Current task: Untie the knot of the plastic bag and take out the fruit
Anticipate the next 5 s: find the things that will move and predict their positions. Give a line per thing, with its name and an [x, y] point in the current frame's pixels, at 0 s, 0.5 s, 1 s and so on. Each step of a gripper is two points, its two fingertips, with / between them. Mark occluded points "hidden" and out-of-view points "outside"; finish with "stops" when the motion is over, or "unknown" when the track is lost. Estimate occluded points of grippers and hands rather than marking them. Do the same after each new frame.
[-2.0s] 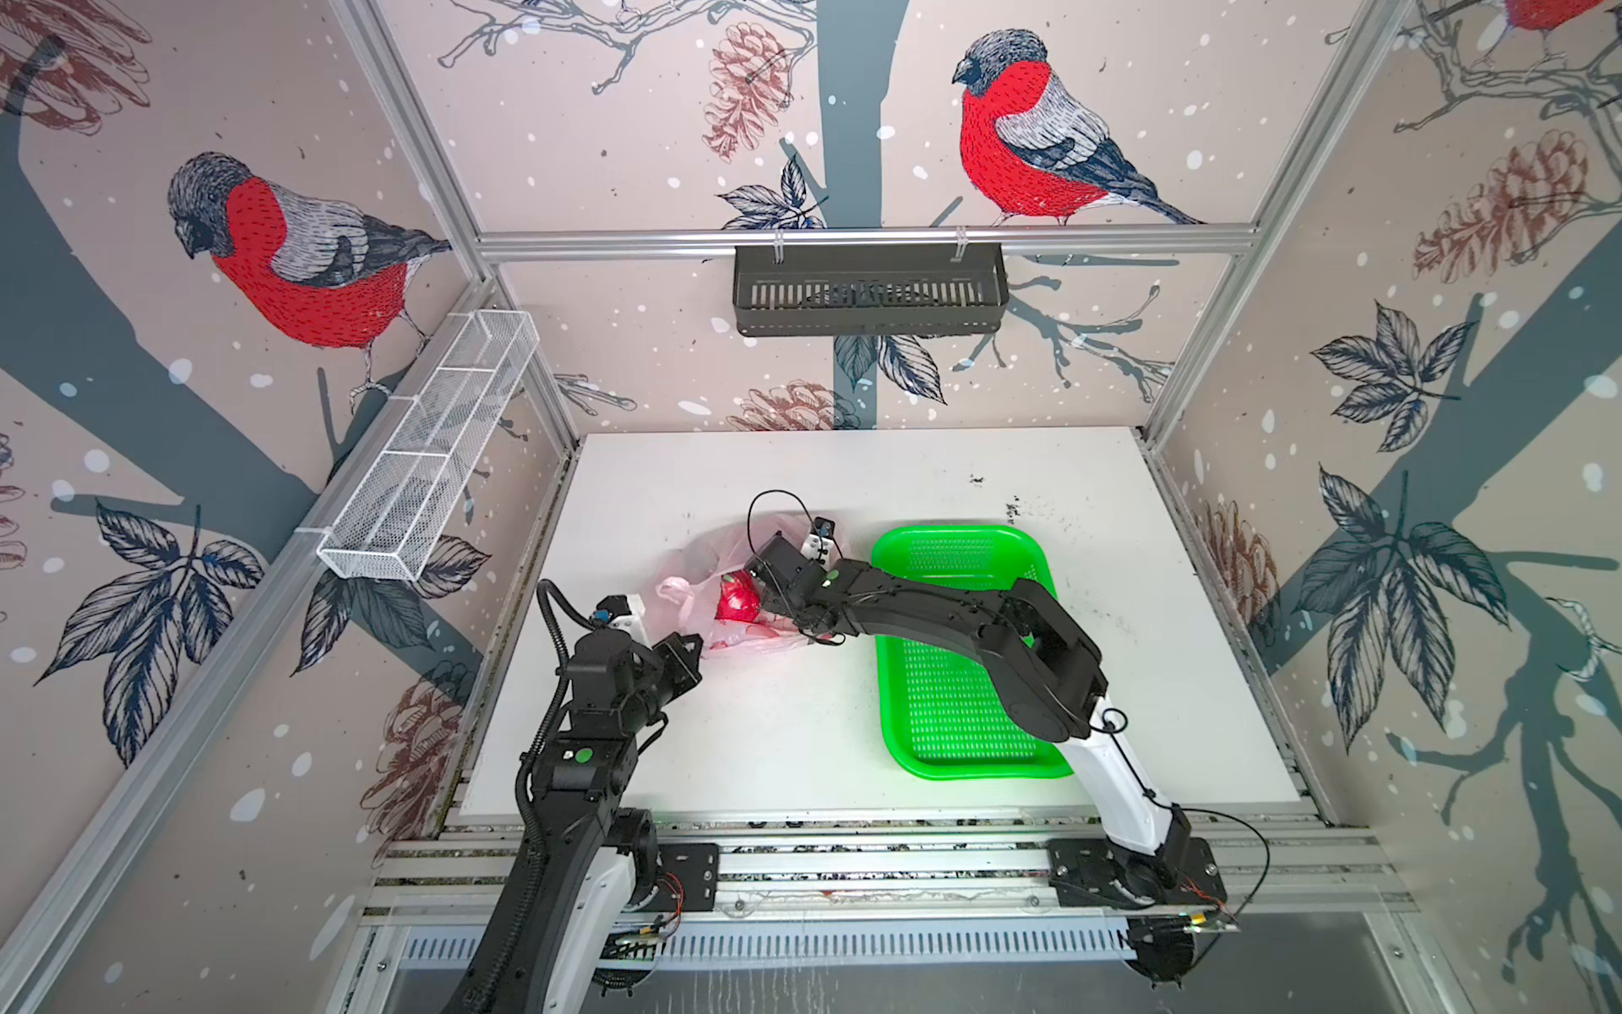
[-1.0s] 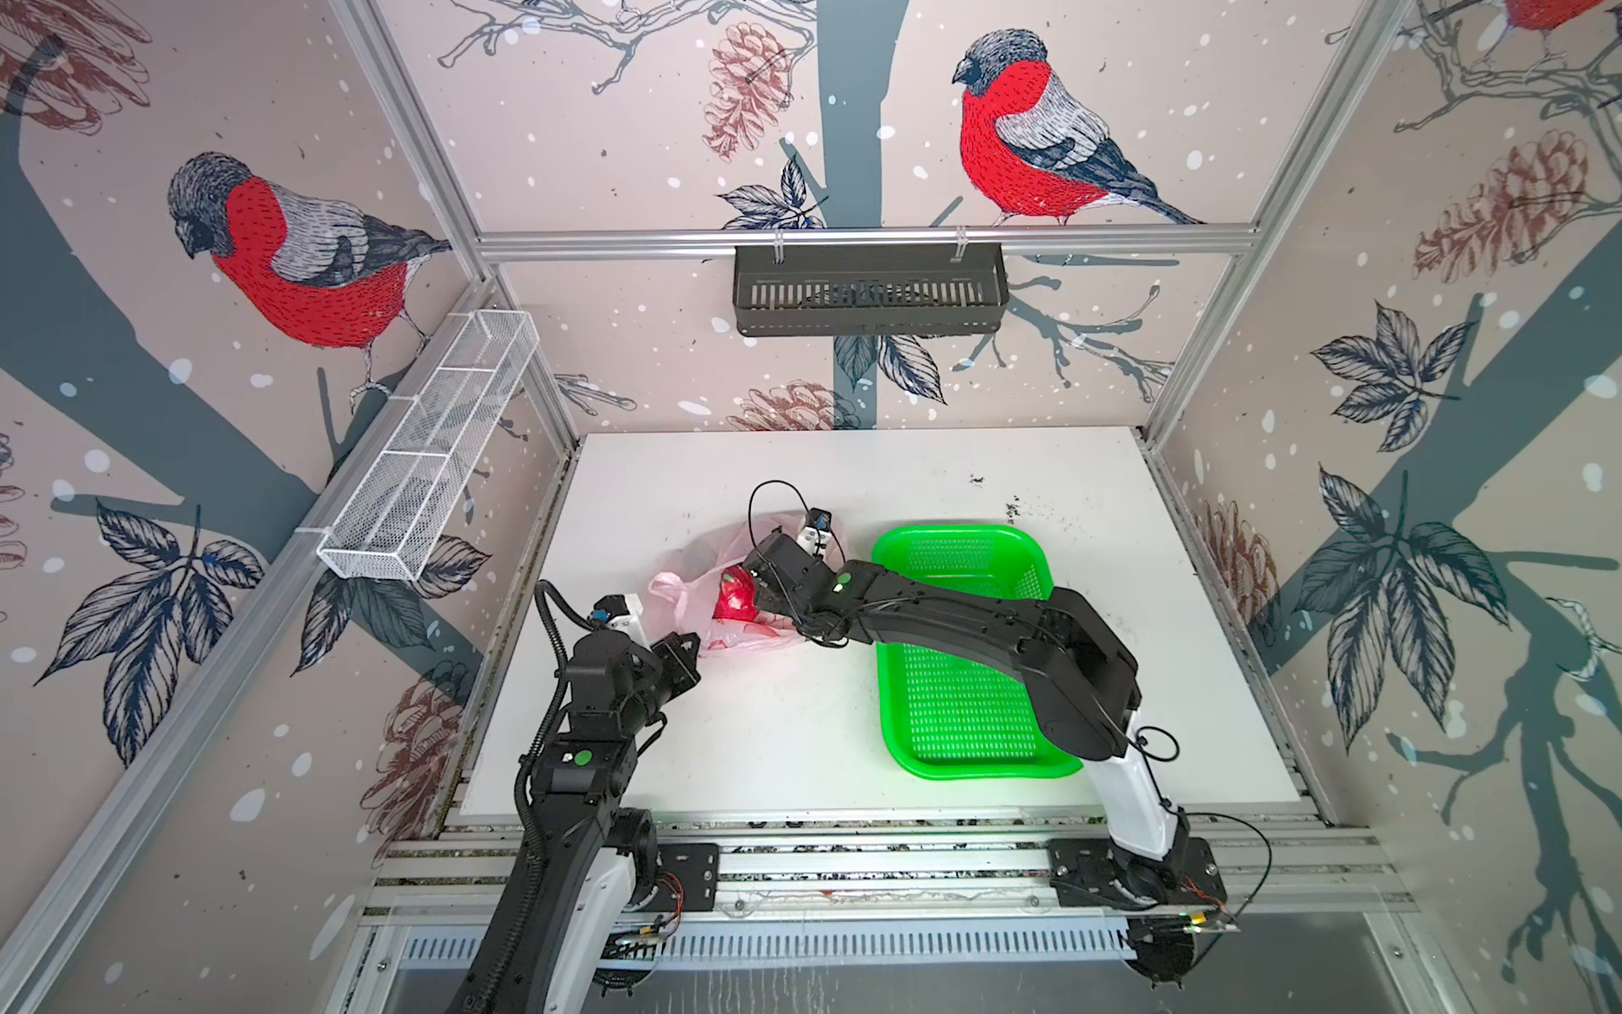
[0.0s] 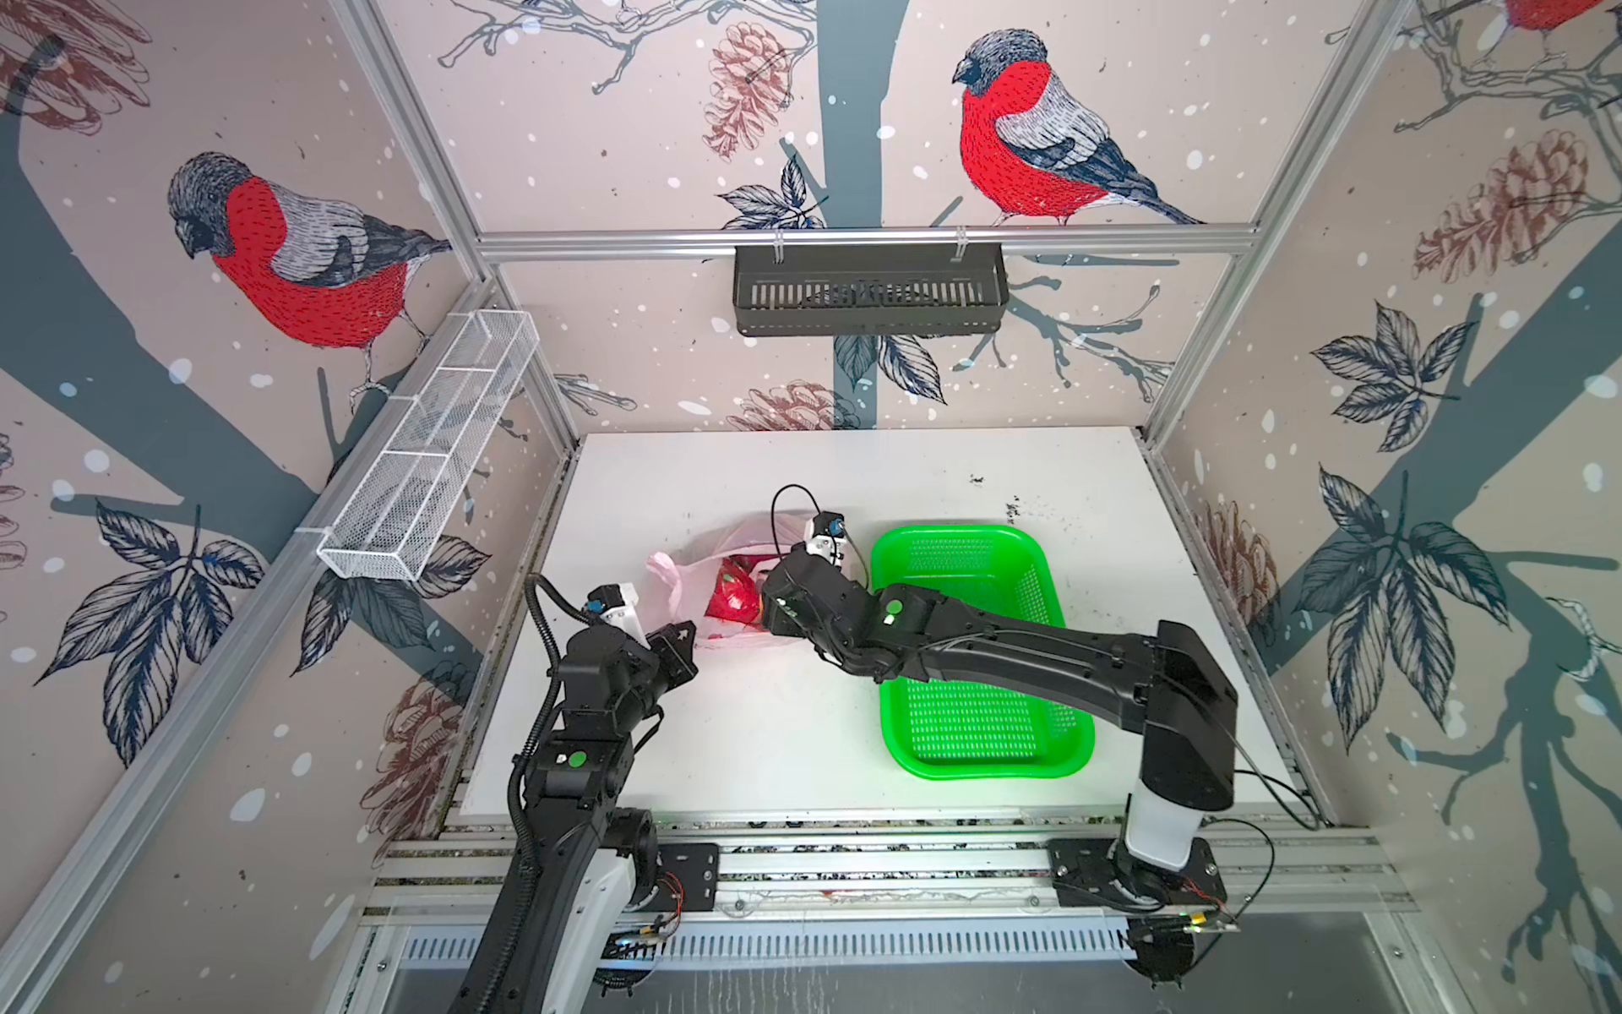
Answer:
robot's right gripper: [766, 587]/[808, 593] [849, 565]/[892, 573] [909, 560]/[951, 569] [916, 575]/[956, 585] [910, 594]/[949, 603] [904, 602]/[942, 610] [902, 597]/[939, 606] [894, 587]/[933, 596] stops

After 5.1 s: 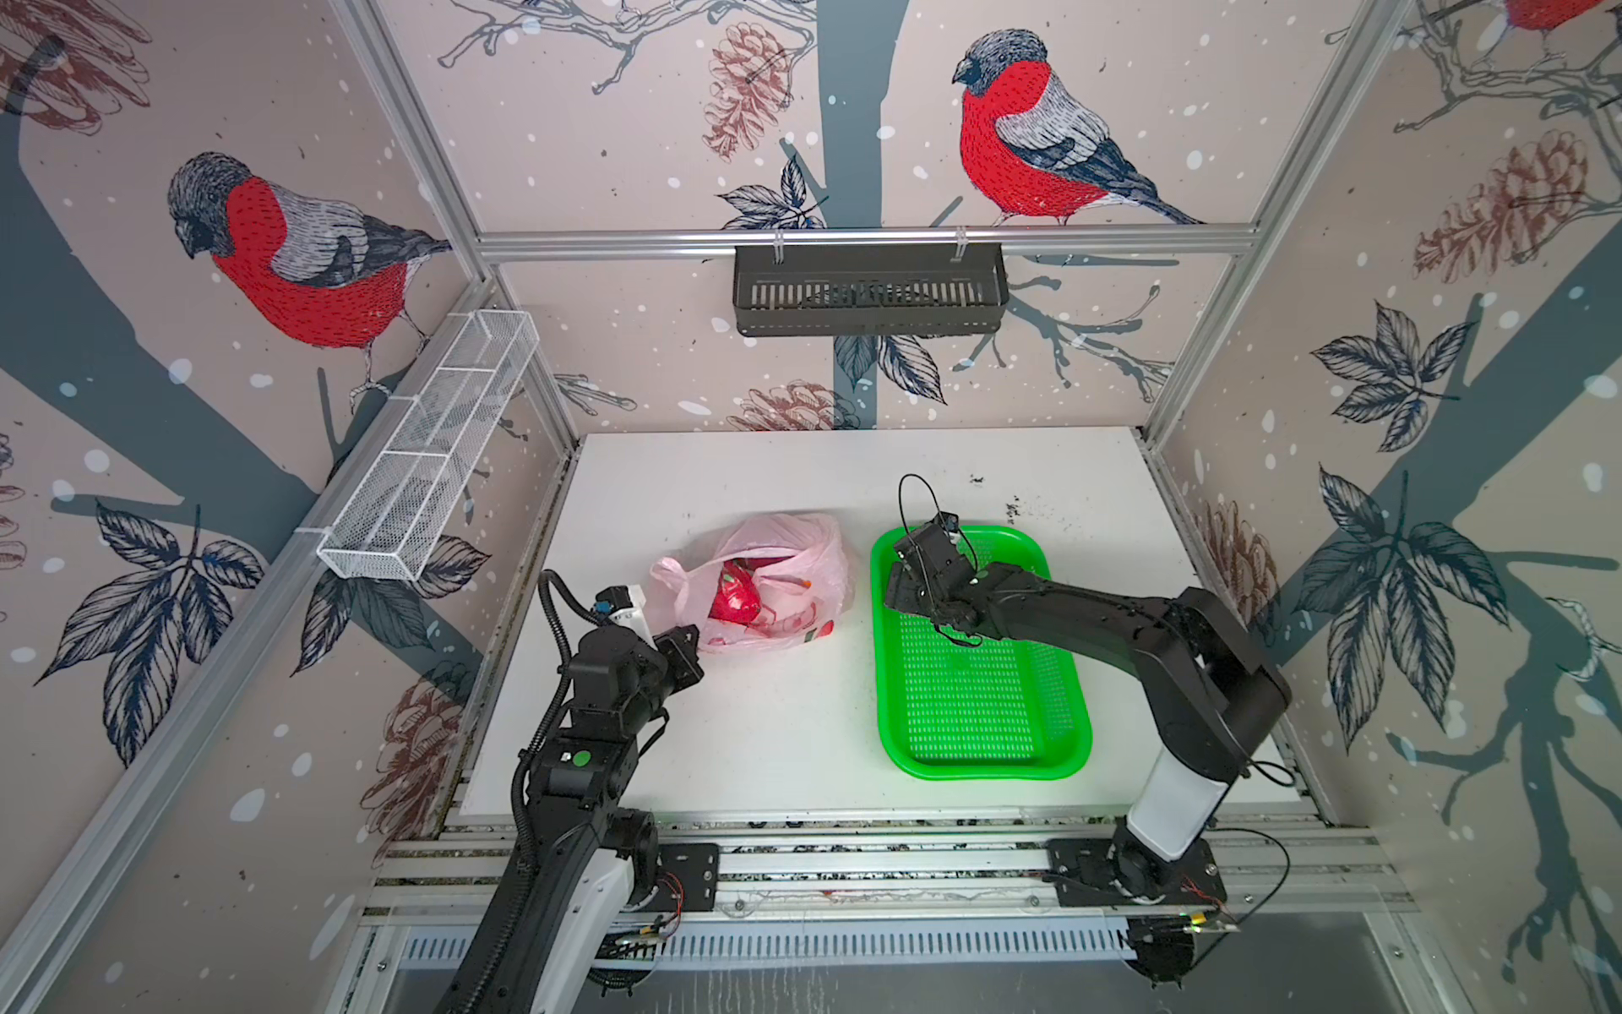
robot's right gripper: [893, 584]/[941, 594] [896, 574]/[946, 579] [810, 584]/[851, 567] [700, 607]/[732, 584] [706, 601]/[735, 581] [704, 598]/[731, 579] [705, 599]/[733, 579] [700, 608]/[728, 579] stops

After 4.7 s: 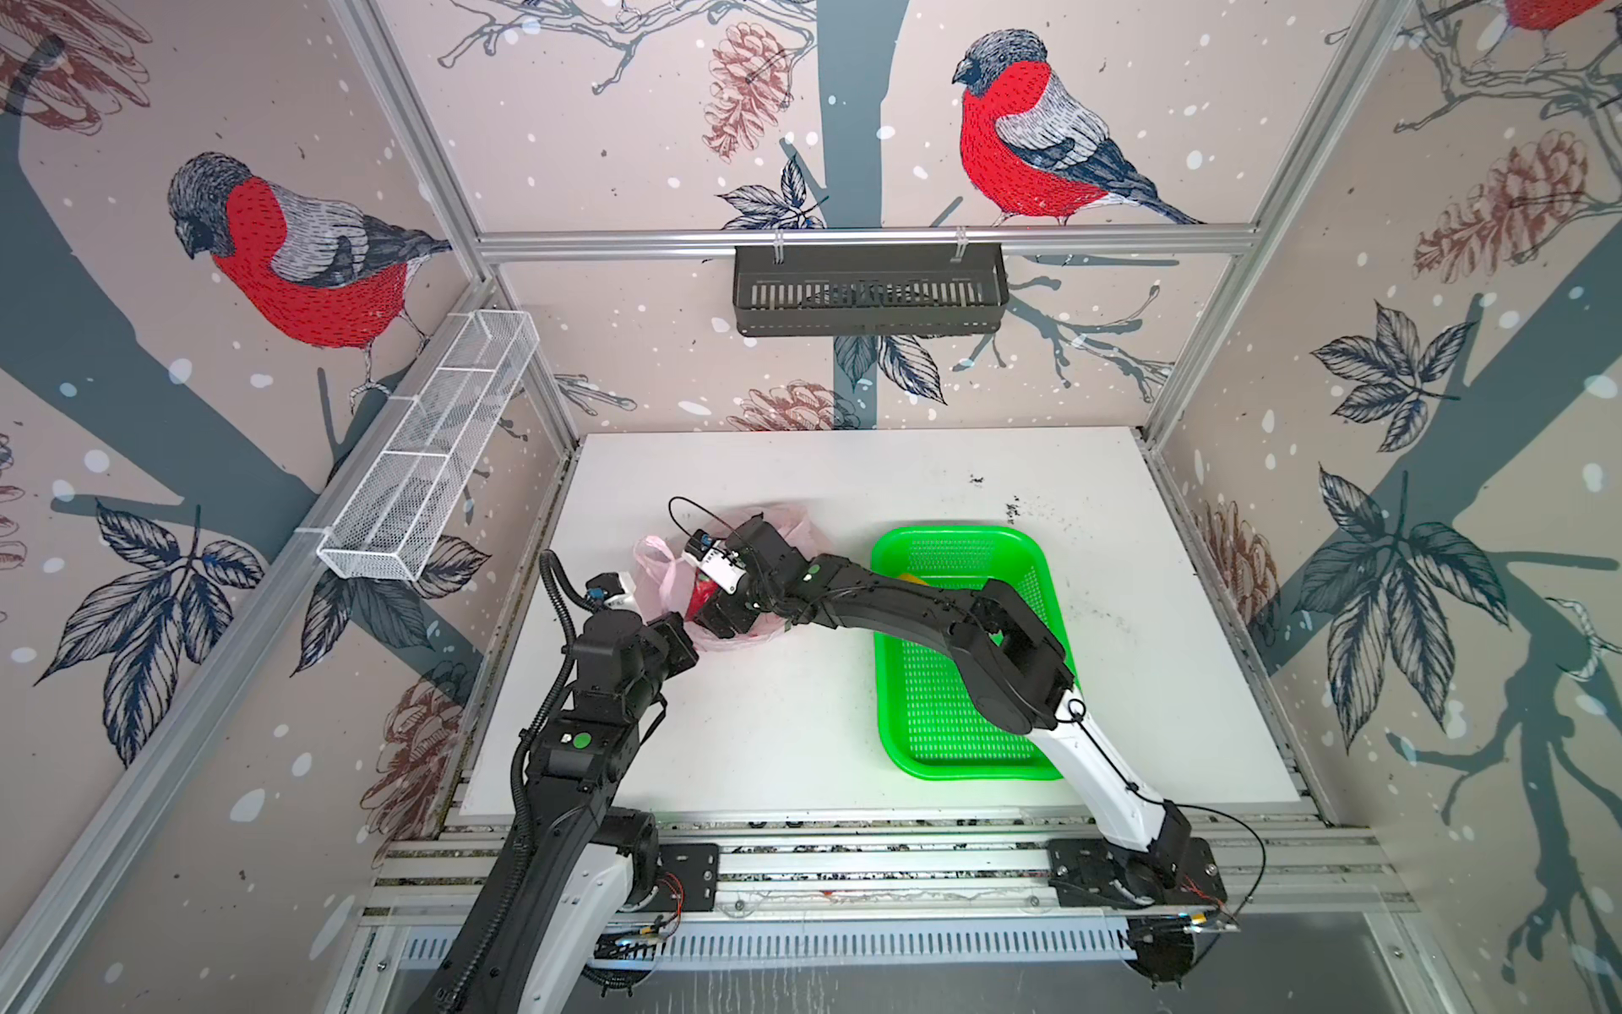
robot's left gripper: [677, 616]/[678, 616] [678, 618]/[679, 617] [677, 619]/[678, 618] [675, 620]/[676, 620] [682, 616]/[683, 615] [689, 622]/[690, 622] [671, 630]/[672, 629] [663, 641]/[665, 640] stops
robot's right gripper: [693, 621]/[724, 578] [695, 617]/[724, 581] [695, 612]/[717, 586] [698, 623]/[722, 597] [671, 602]/[709, 569] [665, 603]/[705, 573] [667, 598]/[702, 573] [671, 593]/[703, 571] [689, 593]/[712, 578] [706, 601]/[724, 590] [717, 623]/[737, 610]

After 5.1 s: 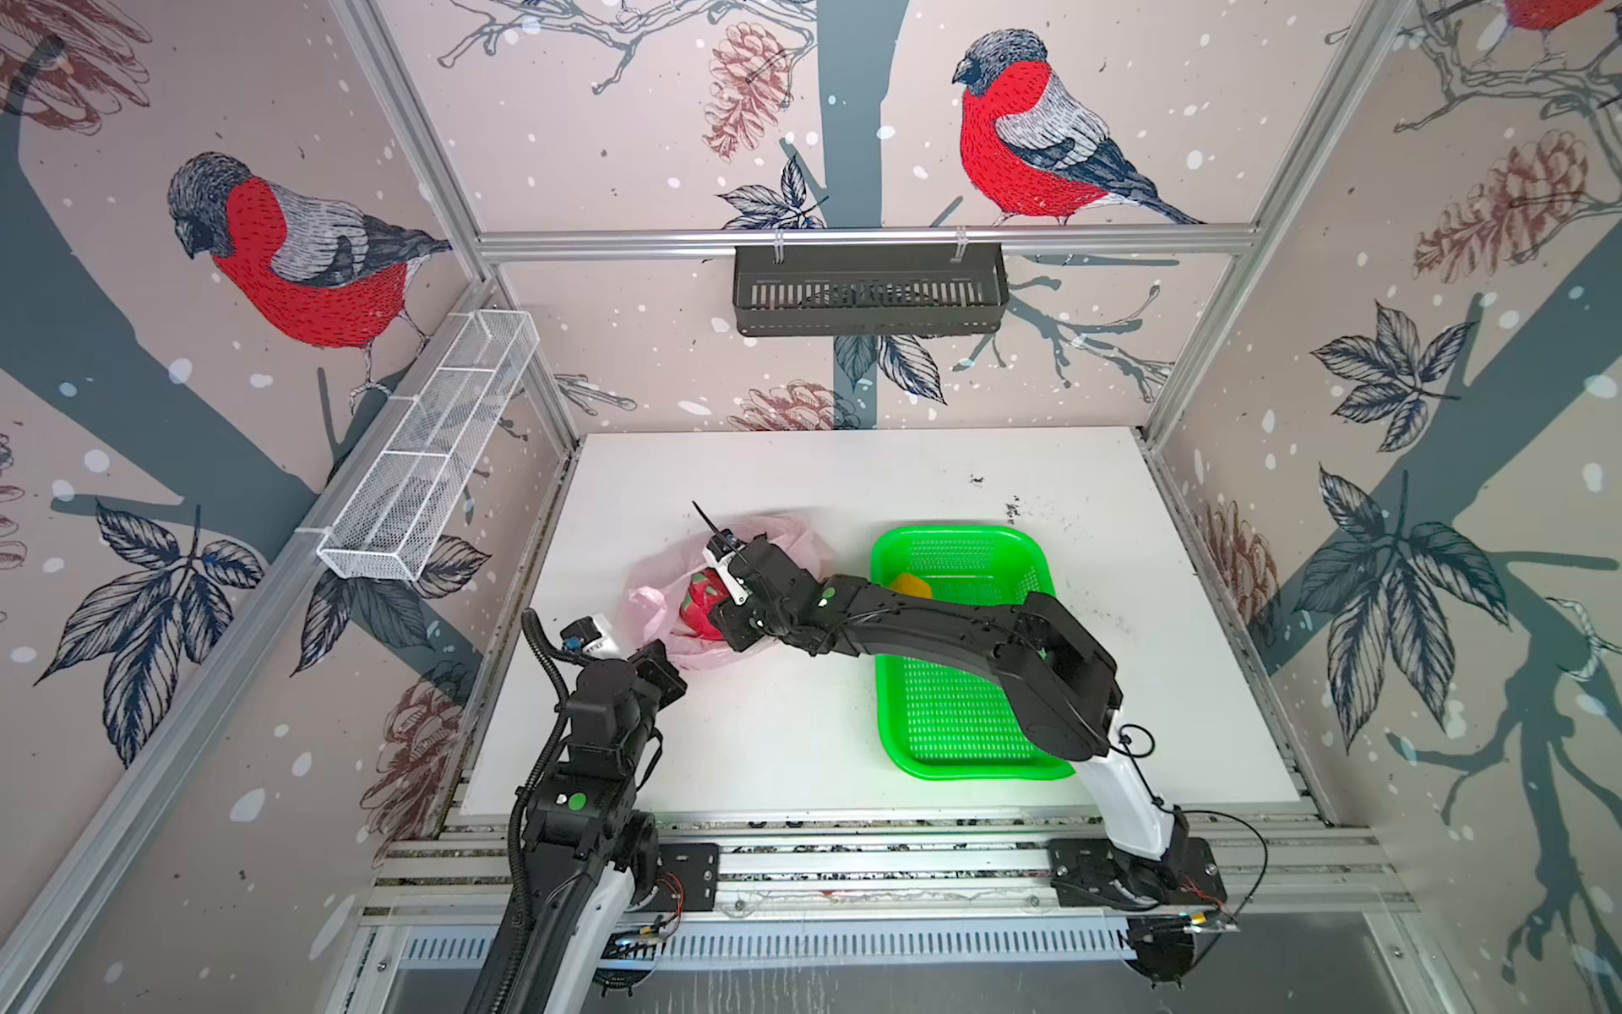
robot's right gripper: [708, 618]/[730, 603] [685, 611]/[720, 582] [675, 621]/[719, 579] [685, 629]/[728, 591] [689, 623]/[726, 593] [695, 626]/[732, 596] [698, 624]/[736, 593] [702, 624]/[741, 592] [708, 626]/[746, 593] [709, 622]/[749, 588] [714, 614]/[754, 582]

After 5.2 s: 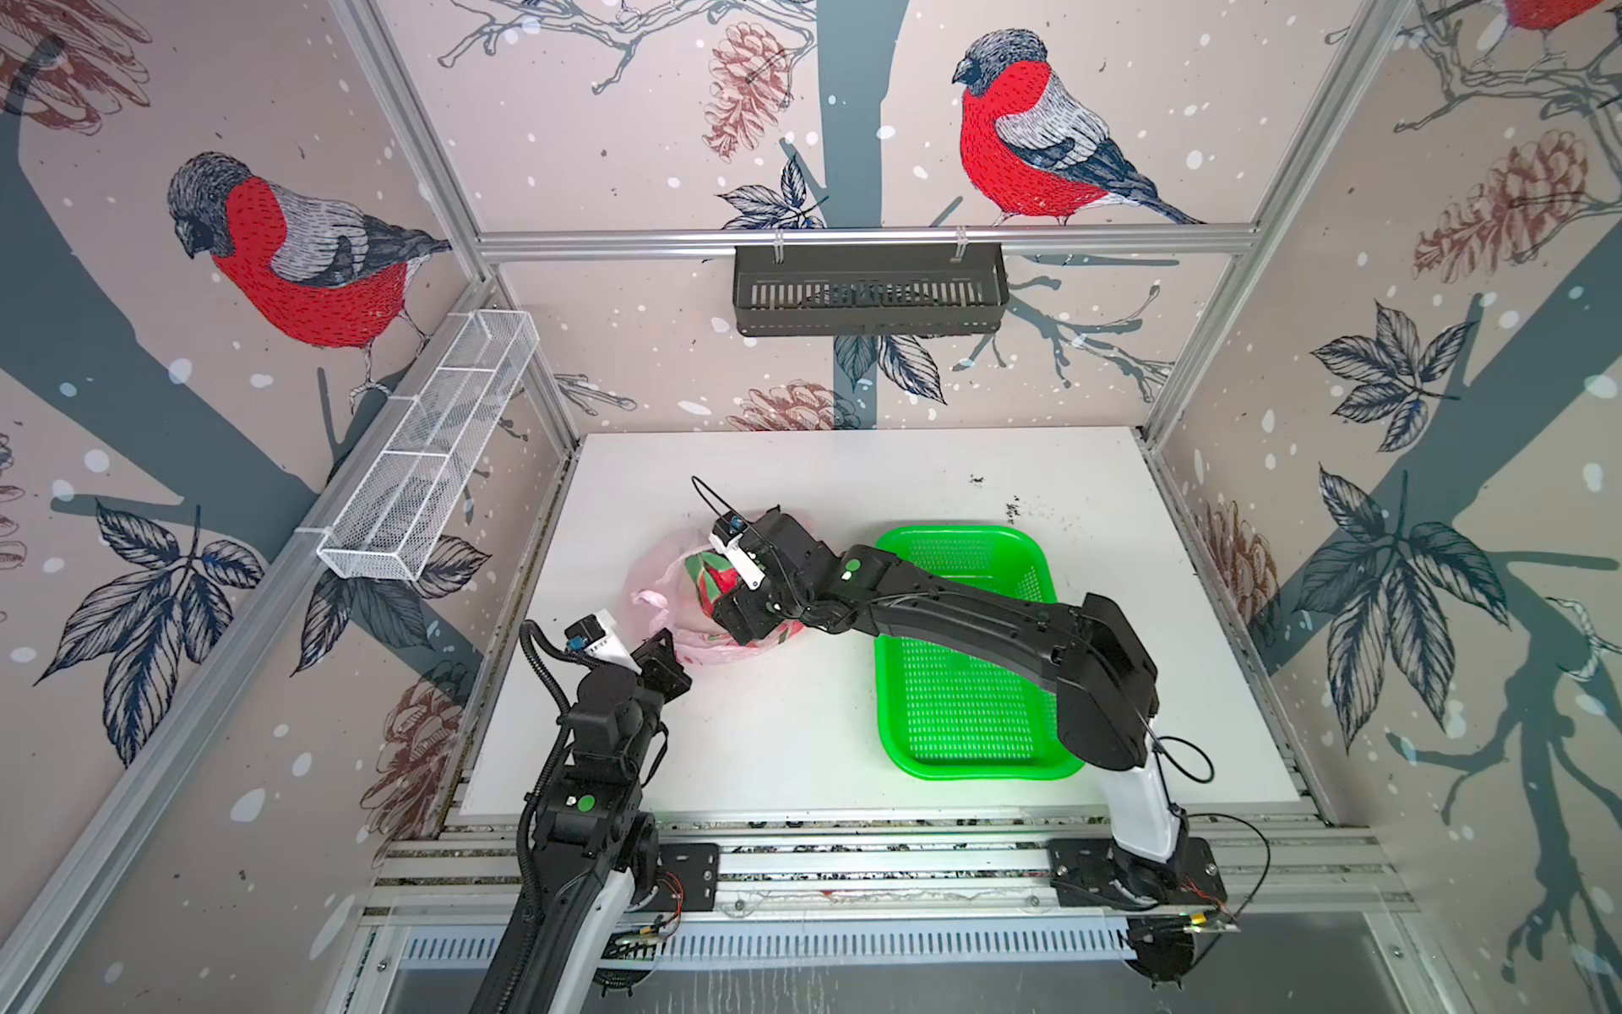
red dragon fruit with green leaves: [720, 588] [728, 592] [738, 595] [759, 592] [803, 567] [903, 539] [960, 559] [965, 589] [963, 604] stops
robot's right gripper: [714, 616]/[754, 583] [725, 626]/[765, 592] [737, 637]/[777, 601] [756, 635]/[798, 599] [795, 603]/[840, 571] [884, 557]/[934, 543] [943, 579]/[994, 577] [948, 606]/[998, 604] [941, 623]/[990, 618] stops

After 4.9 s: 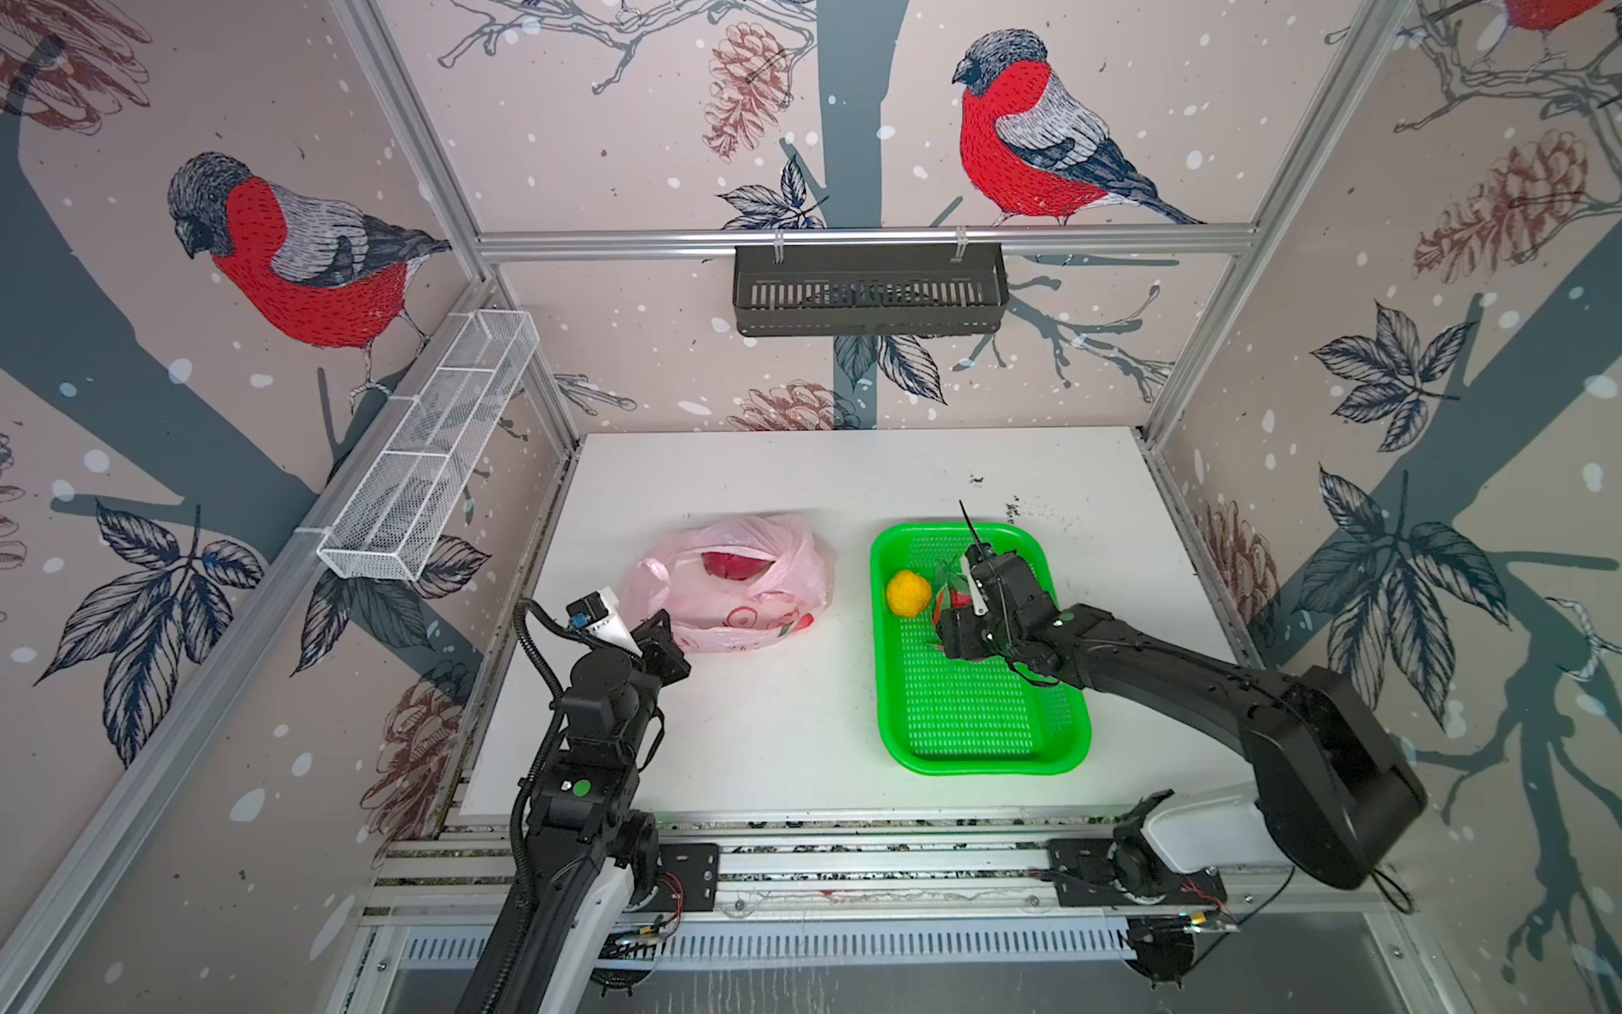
robot's left gripper: [663, 613]/[665, 613] [661, 615]/[663, 615] [661, 616]/[663, 615] [661, 615]/[662, 614] [659, 615]/[661, 614] [660, 615]/[661, 614] [668, 624]/[670, 624] [683, 629]/[685, 629] stops
robot's right gripper: [940, 628]/[987, 621] [939, 626]/[985, 618] [938, 625]/[985, 617] [936, 628]/[986, 619] [933, 627]/[985, 616] [930, 615]/[985, 605] [841, 582]/[887, 568] [733, 600]/[758, 593] [717, 602]/[739, 597] [762, 581]/[784, 580] [780, 575]/[804, 576]

